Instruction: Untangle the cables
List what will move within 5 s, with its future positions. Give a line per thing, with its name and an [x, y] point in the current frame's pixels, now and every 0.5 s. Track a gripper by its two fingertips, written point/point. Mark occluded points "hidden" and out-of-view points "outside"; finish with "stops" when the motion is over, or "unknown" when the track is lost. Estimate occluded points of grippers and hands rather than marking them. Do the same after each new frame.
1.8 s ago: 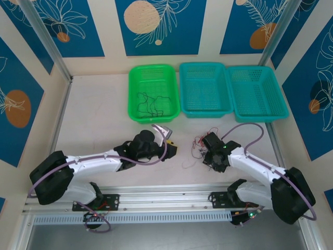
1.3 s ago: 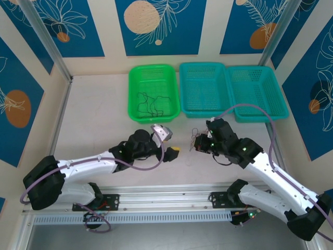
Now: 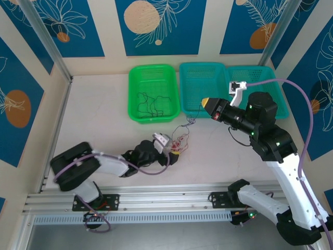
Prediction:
black cable: [187, 123] [179, 128] [172, 131] [169, 129] [168, 122] [152, 130] [145, 136] [142, 145] [139, 140] [143, 129] [155, 116]
white cable: [177, 147] [175, 149] [171, 151] [169, 147] [168, 147] [171, 151] [171, 155] stops
robot's left gripper: [168, 143]/[178, 152] [169, 115]/[182, 131] [181, 113]/[181, 113] [176, 107]/[176, 107] [160, 106]/[160, 106] [121, 105]/[121, 105] [107, 108]/[107, 108] [104, 119]/[104, 119] [108, 112]/[108, 112] [119, 95]/[119, 95] [111, 101]/[111, 101]
robot's right gripper: [204, 101]/[204, 101] [186, 110]/[186, 110] [184, 117]/[187, 117] [166, 154]/[175, 140] [174, 122]/[174, 122] [196, 132]/[196, 133] [198, 137]/[198, 137] [193, 135]/[203, 138] [166, 140]/[178, 139] [155, 140]/[167, 131] [175, 128]/[176, 128]

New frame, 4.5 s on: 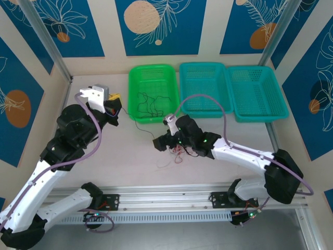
black cable: [143, 129] [155, 116] [162, 106] [161, 101] [160, 95] [159, 89] [160, 81] [160, 72] [149, 96] stops
robot's left gripper: [119, 95]/[119, 95] [111, 100]/[111, 100] [131, 112]/[142, 116] [117, 119]/[133, 128] [116, 133]/[131, 141] [117, 133]/[132, 141] [116, 133]/[131, 141] [116, 133]/[131, 141] [116, 134]/[132, 142] [124, 134]/[138, 141] [146, 143]/[156, 149]
robot's right gripper: [155, 140]/[167, 131] [175, 129]/[175, 129] [188, 76]/[189, 76] [178, 42]/[178, 42] [162, 51]/[162, 51] [165, 35]/[165, 35] [168, 15]/[168, 15] [154, 42]/[154, 42] [145, 88]/[153, 88] [169, 88]/[179, 88] [185, 143]/[195, 144]

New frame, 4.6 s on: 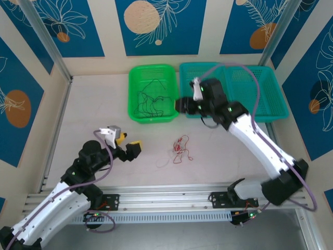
red cable: [181, 149] [181, 149] [181, 150] [180, 150] [179, 148] [209, 143] [213, 145] stops
white cable: [169, 156] [169, 156] [169, 156] [171, 155] [173, 155] [162, 148] [164, 127] [174, 113] [183, 107] [192, 101] [199, 97]
white cable: [179, 147] [179, 148] [179, 148] [179, 148] [178, 148] [211, 142] hidden hidden hidden hidden [217, 144]
robot's left gripper: [127, 134]/[141, 141] [149, 147]/[159, 153] [167, 149]/[172, 162] [172, 152]/[174, 164] [172, 153]/[172, 153] [157, 141]/[157, 141] [153, 120]/[153, 120] [163, 108]/[163, 108] [158, 102]/[167, 113] [144, 117]/[154, 129] [151, 121]/[160, 132]
robot's right gripper: [177, 104]/[186, 104] [182, 146]/[193, 147] [178, 148]/[187, 150] [179, 148]/[183, 148] [184, 150]/[184, 150] [214, 147]/[215, 148] [198, 133]/[210, 137] [170, 131]/[178, 124] [174, 101]/[175, 101] [198, 71]/[205, 74] [213, 98]/[226, 106]

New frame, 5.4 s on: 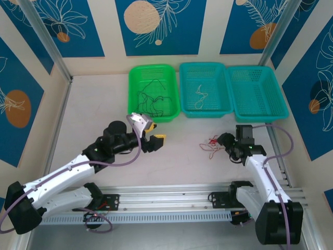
red cable: [214, 145] [206, 144] [189, 149] [180, 151] [182, 153] [194, 148] [185, 147] [183, 148] [176, 148] [169, 146] [166, 144]
white cable: [217, 144] [208, 143] [191, 148] [180, 150] [184, 152] [196, 146] [186, 145] [183, 146] [176, 144] [168, 141] [162, 137]
robot's left gripper: [157, 126]/[165, 136] [154, 128]/[164, 135] [162, 139]/[171, 144] [173, 147]/[175, 155] [173, 148]/[173, 148] [168, 142]/[169, 145] [170, 140]/[173, 148] [177, 142]/[179, 152] [178, 146]/[179, 155] [175, 136]/[175, 136] [163, 128]/[163, 128]
robot's right gripper: [221, 140]/[230, 149] [212, 144]/[212, 144] [193, 144]/[193, 144] [180, 145]/[181, 145] [193, 143]/[194, 143] [202, 146]/[202, 146] [192, 140]/[192, 140] [187, 142]/[187, 142] [187, 141]/[187, 141] [198, 146]/[200, 147] [188, 140]/[196, 142]

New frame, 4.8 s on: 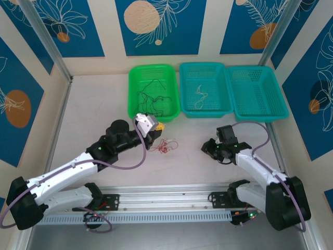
red cable: [164, 146] [169, 141] [174, 137] [179, 134] [203, 140] [206, 146] [196, 147] stops
white cable: [164, 140] [160, 132] [157, 125] [141, 120] hidden hidden [174, 95] [196, 101] stops
robot's left gripper: [164, 126]/[164, 126] [160, 129]/[160, 129] [158, 124]/[158, 124] [107, 106]/[107, 106] [92, 108]/[92, 108] [123, 105]/[123, 105] [182, 76]/[182, 76] [189, 76]/[202, 84] [184, 73]/[199, 84] [186, 88]/[200, 97] [163, 124]/[177, 131]
robot's right gripper: [203, 149]/[206, 151] [167, 148]/[174, 142] [167, 129]/[171, 129] [191, 139]/[194, 140] [216, 144]/[217, 145] [200, 140]/[207, 143] [207, 138]/[216, 142] [208, 143]/[218, 148] [201, 142]/[210, 147] [204, 138]/[213, 144] [201, 149]/[207, 152]

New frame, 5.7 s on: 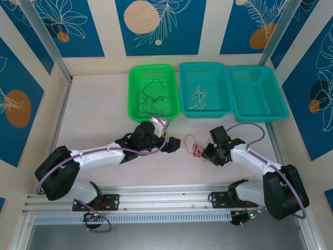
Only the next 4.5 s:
red cable: [196, 147] [196, 145] [196, 142] [196, 139] [194, 143] [193, 144] [192, 139] [192, 129] [200, 130] [205, 135]
robot's left gripper: [166, 134]/[180, 141] [166, 134]/[180, 140] [168, 140]/[183, 142] [178, 141]/[186, 153] [185, 130]/[190, 148] [194, 138]/[194, 138] [194, 137]/[194, 137] [195, 131]/[195, 131] [175, 123]/[175, 123] [158, 126]/[158, 126]
robot's right gripper: [205, 156]/[210, 159] [207, 158]/[207, 158] [205, 146]/[206, 146] [202, 136]/[202, 136] [199, 138]/[199, 138] [197, 137]/[197, 137] [192, 147]/[202, 150] [185, 135]/[191, 135] [202, 131]/[202, 131] [212, 150]/[212, 150]

